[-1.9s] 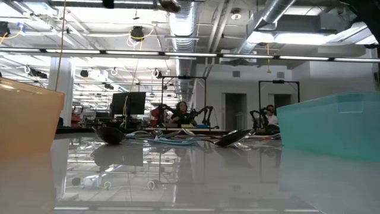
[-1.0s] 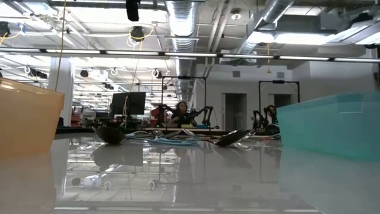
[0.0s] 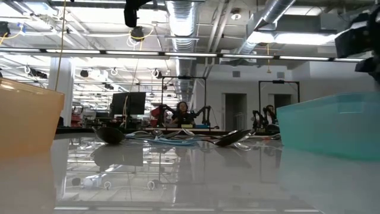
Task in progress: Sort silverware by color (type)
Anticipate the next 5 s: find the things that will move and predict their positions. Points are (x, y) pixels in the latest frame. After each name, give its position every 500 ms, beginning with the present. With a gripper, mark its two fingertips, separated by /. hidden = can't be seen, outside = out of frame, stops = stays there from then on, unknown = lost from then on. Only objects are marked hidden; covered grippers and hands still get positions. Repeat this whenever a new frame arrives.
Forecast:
robot's left gripper: outside (165, 1)/outside (165, 1)/outside (165, 1)/outside (165, 1)/outside outside outside (156, 18)/(158, 4) (152, 32)/(154, 20) (146, 43)/(149, 33) (146, 49)/(149, 39)
robot's right gripper: outside outside outside outside outside/(376, 126) (358, 94)/(353, 97) (303, 60)/(302, 69) (250, 58)/(255, 65) (230, 66)/(237, 72) (224, 90)/(231, 96) (202, 109)/(208, 110)

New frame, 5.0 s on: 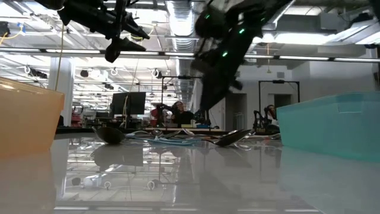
dark-handled spoon: (243, 136) (243, 136) (245, 136) (249, 137) (252, 138) (252, 138) (252, 138) (253, 138) (248, 131) (252, 102) (255, 73)
robot's left gripper: (146, 49)/(149, 39) (144, 52)/(148, 43) (144, 54)/(148, 45) (144, 55)/(148, 46) (144, 54)/(148, 45) (143, 56)/(147, 47) (141, 59)/(146, 50) stops
robot's right gripper: (202, 109)/(208, 110) (213, 135)/(221, 132) (219, 146)/(225, 143) (223, 139)/(223, 138) (213, 94)/(213, 94) (231, 111)/(236, 110) (244, 140)/(250, 135) (254, 147)/(257, 145) (240, 132)/(240, 132) (203, 92)/(203, 92) (215, 70)/(215, 70)

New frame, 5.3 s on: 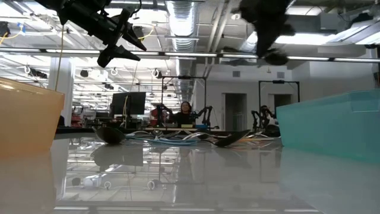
robot's right gripper: (257, 56)/(257, 56) (326, 19)/(326, 19) outside outside outside outside outside outside outside outside outside

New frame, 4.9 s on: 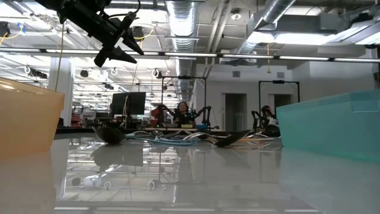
robot's left gripper: (137, 62)/(143, 55) (138, 62)/(144, 55) (138, 62)/(144, 55) (140, 60)/(145, 52) (138, 63)/(144, 54) (141, 62)/(145, 55) (148, 85)/(151, 80) (149, 62)/(152, 52) (140, 35)/(141, 25) (136, 41)/(139, 30) (136, 44)/(140, 33)
robot's right gripper: outside outside outside (345, 25)/(344, 31) (265, 71)/(267, 74) (232, 100)/(236, 105) (206, 103)/(210, 109) (186, 109)/(191, 114) (179, 113)/(185, 115) (181, 133)/(188, 133) (195, 152)/(201, 149)

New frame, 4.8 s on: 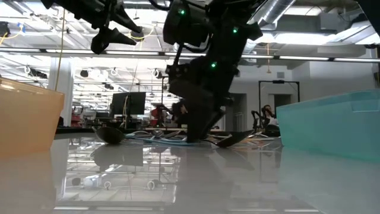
blue-handled spoon: (208, 140) (211, 140) (201, 133) (190, 122) (183, 119) (181, 119) (183, 119) (184, 120) (185, 121) (186, 122) (179, 116)
robot's left gripper: (136, 43)/(140, 33) (136, 44)/(140, 34) (136, 43)/(140, 33) (138, 41)/(142, 32) (136, 51)/(140, 44) (137, 58)/(141, 51) (137, 60)/(141, 54) (147, 64)/(151, 57) (148, 63)/(151, 55) (147, 64)/(150, 58) (153, 64)/(156, 55)
robot's right gripper: (194, 149)/(200, 146) (197, 153)/(200, 152) (187, 138)/(187, 138) (174, 122)/(174, 122) (169, 119)/(169, 119) (167, 117)/(167, 117) (170, 117)/(170, 117) (171, 118)/(171, 118) (172, 119)/(172, 119) (174, 121)/(174, 121) (163, 111)/(163, 111)

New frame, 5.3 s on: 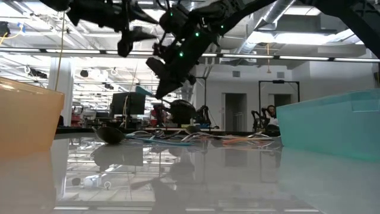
blue-handled spoon: (169, 105) (164, 100) (170, 100) (174, 98) (159, 81) (145, 64) (134, 50) hidden hidden hidden hidden
robot's left gripper: (157, 37)/(159, 26) (153, 3)/outside (152, 22)/(155, 13) (156, 17)/(159, 9) (153, 33)/(158, 26) (159, 29)/(162, 20) outside outside outside outside outside
robot's right gripper: (156, 99)/(156, 99) (152, 94)/(152, 94) (158, 96)/(158, 96) (167, 98)/(167, 98) (160, 91)/(160, 91) (147, 64)/(147, 64) (99, 15)/(99, 15) outside outside outside outside

